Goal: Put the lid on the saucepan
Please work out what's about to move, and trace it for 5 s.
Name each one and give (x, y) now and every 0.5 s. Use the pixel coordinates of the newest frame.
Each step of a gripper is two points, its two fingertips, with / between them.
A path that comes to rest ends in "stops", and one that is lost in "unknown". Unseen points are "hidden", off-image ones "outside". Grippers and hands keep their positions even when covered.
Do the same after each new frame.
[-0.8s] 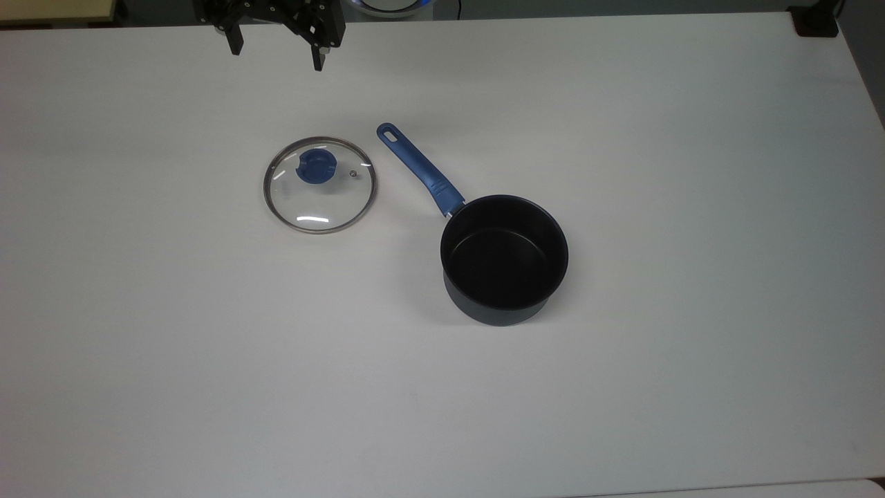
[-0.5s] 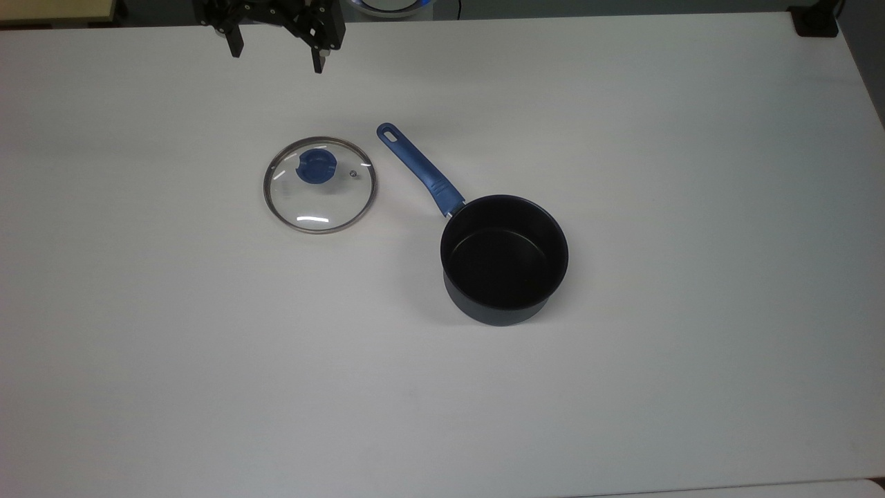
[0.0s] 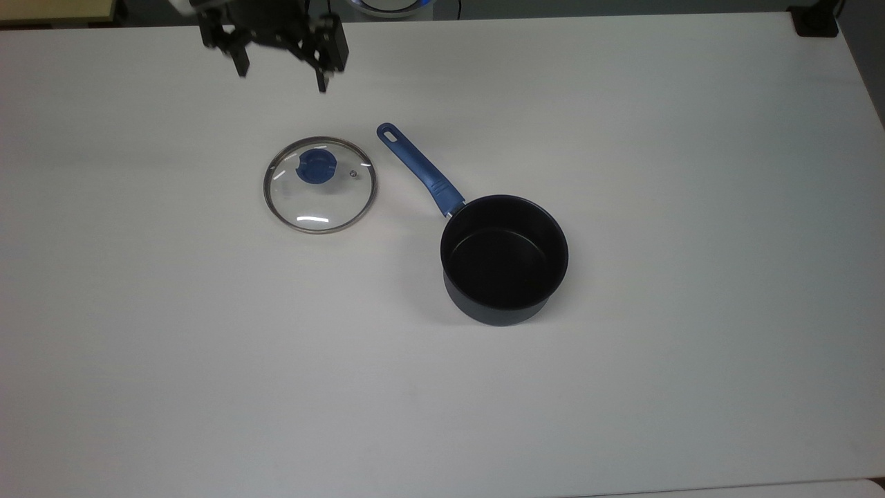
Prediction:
glass lid with blue knob: (319, 184) (319, 184) (319, 184) (315, 185) (296, 181) (298, 181) (429, 216) (495, 236) (503, 248) stops
gripper: (248, 74)/(320, 88) (285, 153)/(346, 163) (295, 163)/(347, 172) (297, 164)/(334, 171) (266, 163)/(304, 172) (258, 152)/(299, 163) (418, 196)/(463, 203) (480, 214)/(523, 220) (484, 227)/(526, 233) (486, 228)/(528, 234) (473, 224)/(540, 233)

